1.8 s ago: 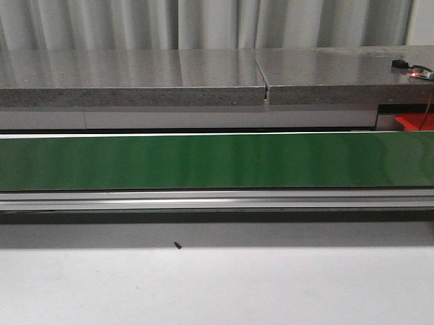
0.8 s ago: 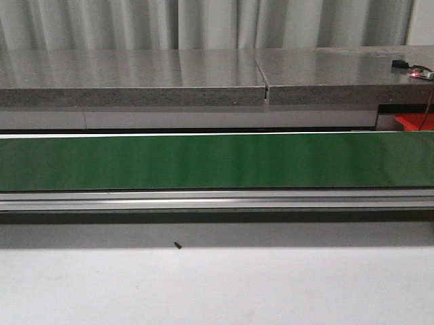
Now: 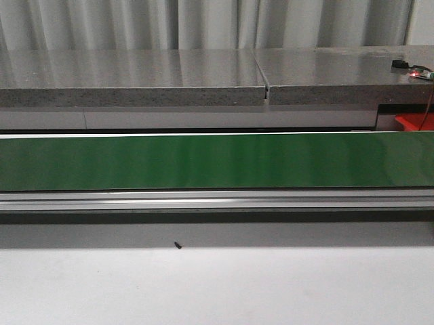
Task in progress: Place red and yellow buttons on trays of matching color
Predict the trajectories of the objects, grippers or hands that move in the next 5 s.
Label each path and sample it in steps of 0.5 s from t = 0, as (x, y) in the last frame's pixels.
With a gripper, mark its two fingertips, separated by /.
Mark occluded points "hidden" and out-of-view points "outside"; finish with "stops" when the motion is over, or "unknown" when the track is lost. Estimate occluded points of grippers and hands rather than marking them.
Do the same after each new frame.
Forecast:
red mushroom push button: hidden hidden hidden hidden hidden hidden hidden (0, 136) (11, 135) (31, 135) (55, 134)

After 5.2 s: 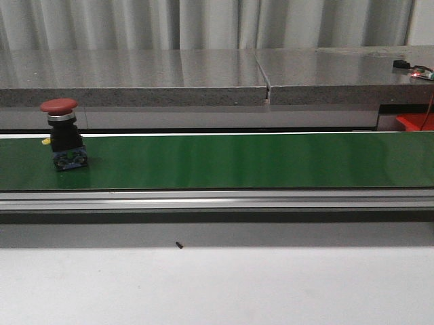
red mushroom push button: (64, 134) (84, 134) (105, 134) (125, 134) (146, 134) (167, 133) (186, 133) (202, 133) (222, 133) (242, 133) (262, 132)
yellow mushroom push button: hidden hidden hidden hidden hidden hidden hidden hidden (0, 136) (13, 135) (32, 134)
robot's right gripper: outside outside outside outside outside outside outside outside outside (341, 65)/(370, 64) (291, 92)/(321, 88)

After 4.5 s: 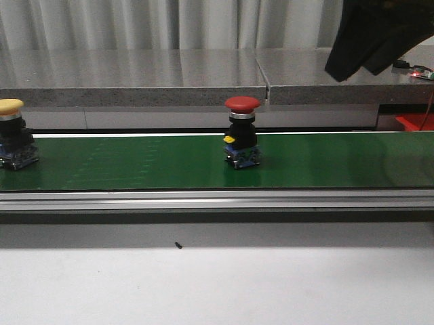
red mushroom push button: (242, 133) (262, 132) (282, 132) (312, 110) (338, 77) hidden hidden hidden hidden hidden hidden
yellow mushroom push button: (13, 135) (32, 134) (51, 134) (71, 133) (90, 133) (108, 133) (128, 133) (147, 133) (167, 133) (189, 132) (210, 132)
robot's right gripper: (341, 65)/(370, 64) (291, 92)/(321, 88) (274, 118)/(303, 112) (282, 120)/(298, 117) (376, 29)/(393, 30) outside outside outside outside outside outside

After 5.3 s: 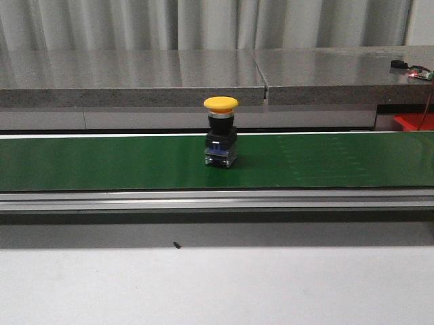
yellow mushroom push button: (221, 132) (242, 132) (261, 131) (283, 131) (306, 131) (324, 131) hidden hidden hidden hidden hidden
robot's right gripper: outside outside (411, 53)/outside (335, 76)/(363, 73) (313, 98)/(341, 92) (314, 108)/(332, 104) (377, 39)/(398, 40) outside outside outside outside

